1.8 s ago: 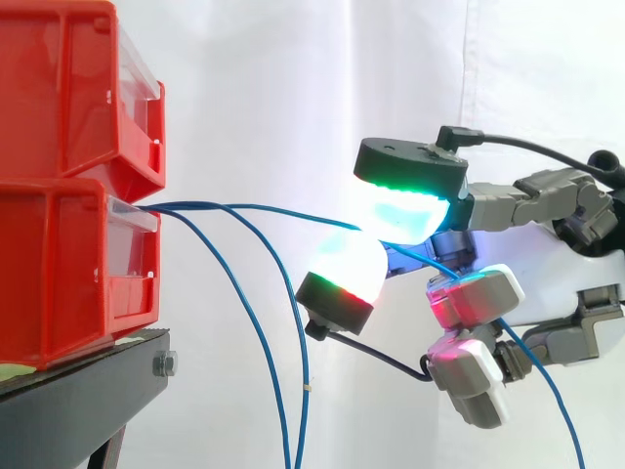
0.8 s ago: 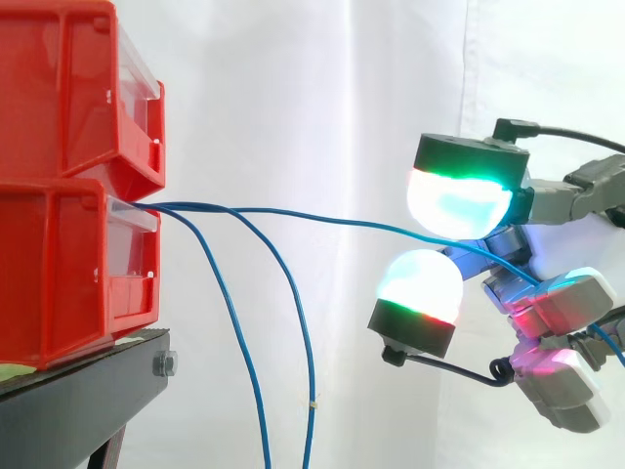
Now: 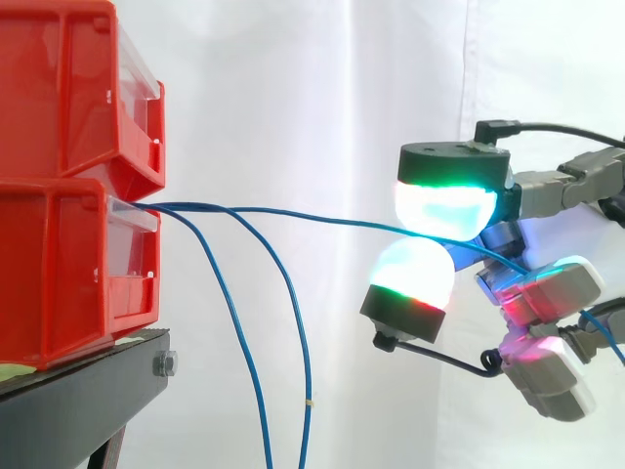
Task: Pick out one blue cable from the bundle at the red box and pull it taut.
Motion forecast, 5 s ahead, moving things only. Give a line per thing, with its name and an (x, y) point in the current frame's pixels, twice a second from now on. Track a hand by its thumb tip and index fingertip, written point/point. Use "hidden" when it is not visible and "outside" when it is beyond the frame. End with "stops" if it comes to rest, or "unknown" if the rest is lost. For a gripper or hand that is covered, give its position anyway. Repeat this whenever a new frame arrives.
blue cable: (396, 230) (412, 224) (427, 227) (435, 223) (436, 216) (420, 210) (409, 206) (398, 200) (390, 192) (390, 192) (395, 194)
robot hand: (436, 235)/(421, 240) (436, 227)/(417, 229) (436, 226)/(414, 228) (436, 221)/(413, 222) (434, 212)/(413, 215) (432, 209)/(411, 213) (433, 208)/(409, 210) (431, 207)/(406, 205) (427, 201)/(402, 200) stops

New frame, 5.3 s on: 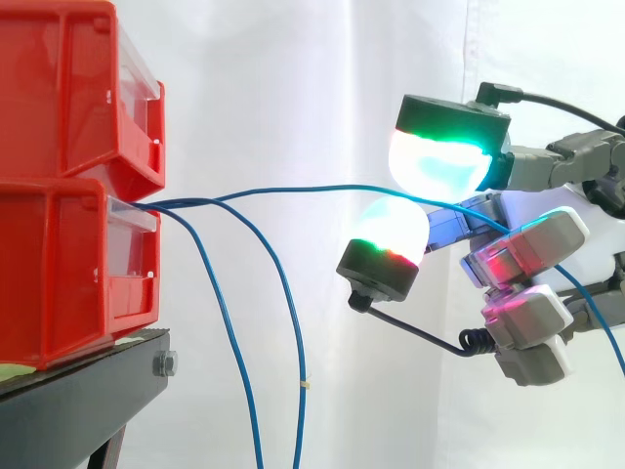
blue cable: (406, 196) (407, 209) (407, 222) (400, 240) (393, 241) (391, 237) (392, 243) (388, 219) (387, 213) stops
blue cable with tape marker: (279, 268) (282, 269) (284, 271) (288, 273) (304, 263) (333, 249) (333, 253) (329, 247) stops
blue cable: (225, 310) (228, 309) (231, 309) (236, 307) (237, 299) (250, 283) (279, 275) (276, 274) stops
robot hand: (426, 198)/(404, 200) (430, 213)/(409, 215) (434, 228)/(413, 229) (449, 251)/(425, 252) (492, 257)/(469, 259) (559, 255)/(536, 257) (555, 261)/(532, 262) (541, 232)/(516, 229) stops

